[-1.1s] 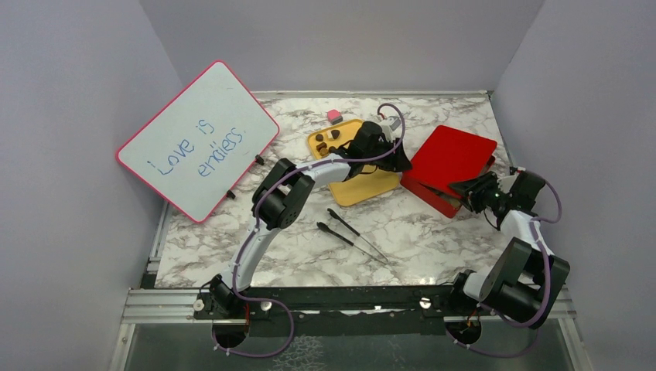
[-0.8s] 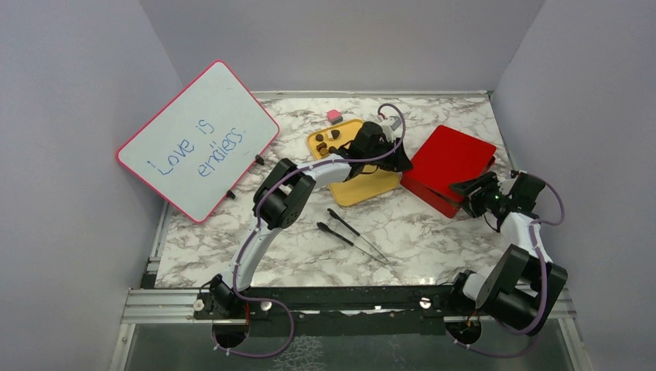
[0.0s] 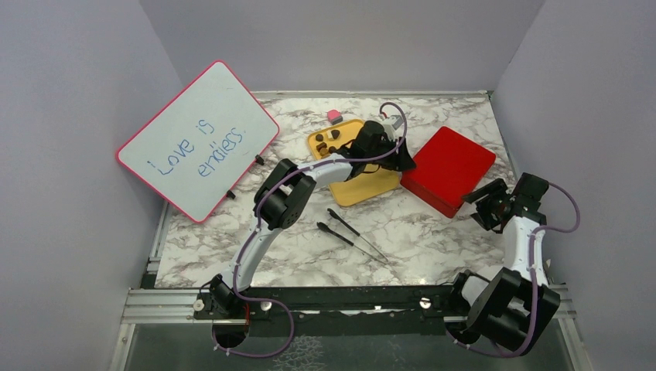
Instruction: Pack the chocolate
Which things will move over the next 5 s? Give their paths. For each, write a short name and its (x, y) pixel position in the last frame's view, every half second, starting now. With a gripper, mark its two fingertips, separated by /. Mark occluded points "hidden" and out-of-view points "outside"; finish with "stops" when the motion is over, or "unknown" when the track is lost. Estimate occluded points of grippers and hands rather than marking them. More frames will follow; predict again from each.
robot's right gripper: (464, 197)/(472, 213) (461, 202)/(465, 209) (463, 203)/(466, 207) (461, 205)/(464, 210) (458, 203)/(462, 208) (492, 162)/(492, 162) (496, 152)/(496, 152) (496, 154)/(496, 154) (500, 148)/(500, 148) (490, 159)/(490, 159) (462, 114)/(462, 114)

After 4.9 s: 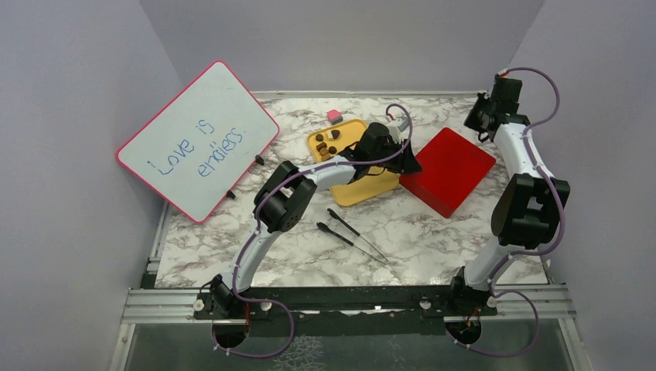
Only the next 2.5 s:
robot's left gripper: (413, 167)/(420, 168) (413, 167)/(420, 168) (413, 166)/(420, 168) (398, 155)/(411, 156) (349, 141)/(375, 148) (301, 154)/(329, 165)
robot's right gripper: (466, 122)/(466, 122) (444, 126)/(444, 126) (455, 132)/(455, 132) (453, 166)/(456, 168) (440, 167)/(464, 177) (429, 181)/(453, 183)

